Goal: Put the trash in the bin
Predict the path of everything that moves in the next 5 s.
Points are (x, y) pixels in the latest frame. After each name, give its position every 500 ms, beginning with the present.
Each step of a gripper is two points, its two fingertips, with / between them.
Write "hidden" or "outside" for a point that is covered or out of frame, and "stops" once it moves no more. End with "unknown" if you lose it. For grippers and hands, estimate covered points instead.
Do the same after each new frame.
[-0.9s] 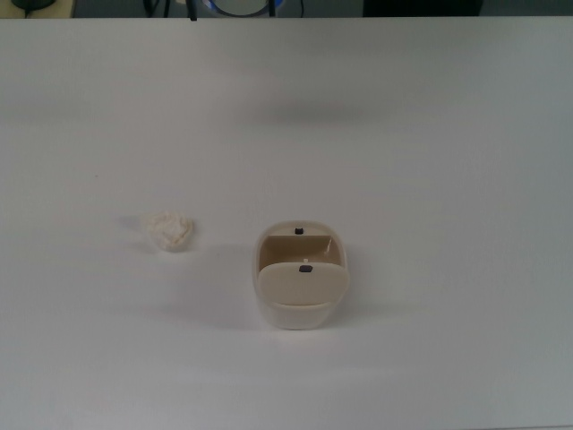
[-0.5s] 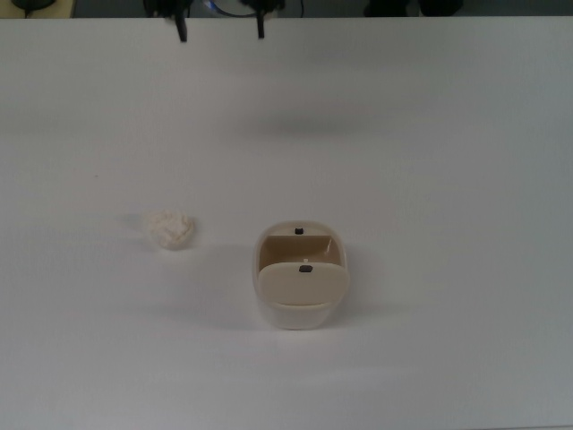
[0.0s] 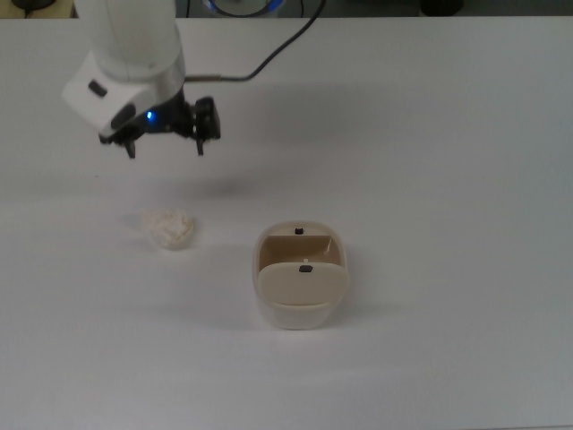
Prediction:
crumpled white tissue: (170, 230) (170, 230) (170, 230) (167, 231) (168, 221) (237, 207) (291, 226) (286, 262) stops
black two-finger gripper: (132, 158)/(201, 155) (126, 212)/(189, 204) (148, 237)/(193, 230) (161, 246)/(188, 241) (172, 234)/(192, 231) (244, 219)/(266, 214) (298, 227)/(331, 218) (282, 218)/(345, 202) (242, 147)/(316, 133) outside outside

